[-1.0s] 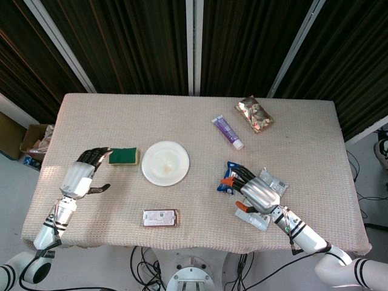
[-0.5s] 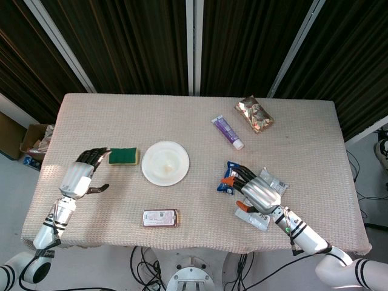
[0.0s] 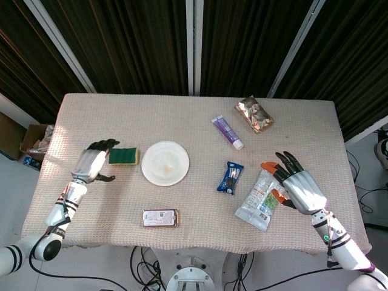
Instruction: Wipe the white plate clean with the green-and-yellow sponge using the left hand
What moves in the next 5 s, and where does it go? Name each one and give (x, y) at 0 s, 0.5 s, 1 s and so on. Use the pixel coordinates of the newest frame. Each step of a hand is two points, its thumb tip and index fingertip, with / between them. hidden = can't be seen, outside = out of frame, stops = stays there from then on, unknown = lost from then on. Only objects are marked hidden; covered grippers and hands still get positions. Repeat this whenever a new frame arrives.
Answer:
green-and-yellow sponge: (124, 156) (124, 156) (124, 156) (127, 156) (143, 159) (156, 162) (159, 161) (159, 158) (159, 159) (159, 160) (151, 158)
left hand: (115, 177)/(119, 142) (128, 170)/(129, 138) (130, 167)/(131, 144) (129, 166)/(130, 148) (143, 169)/(148, 151) (155, 171)/(162, 153) (159, 170)/(162, 152) (160, 167)/(161, 150) (160, 168)/(160, 150) (160, 169)/(160, 152) (152, 167)/(152, 149)
right hand: (272, 190)/(261, 165) (294, 192)/(286, 164) (297, 192)/(289, 165) (297, 193)/(290, 165) (298, 193)/(291, 166) (300, 194)/(294, 167) (301, 194)/(295, 167) stops

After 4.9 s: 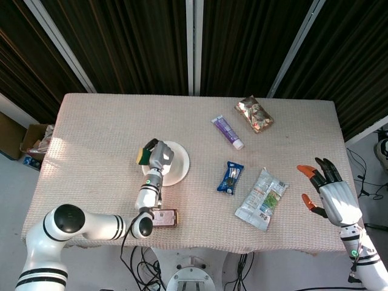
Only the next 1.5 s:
green-and-yellow sponge: (150, 158) (154, 158) (139, 156) (125, 150)
left hand: (152, 167)/(152, 149) (155, 167)/(155, 150) (141, 165)/(142, 147) (127, 161)/(132, 134)

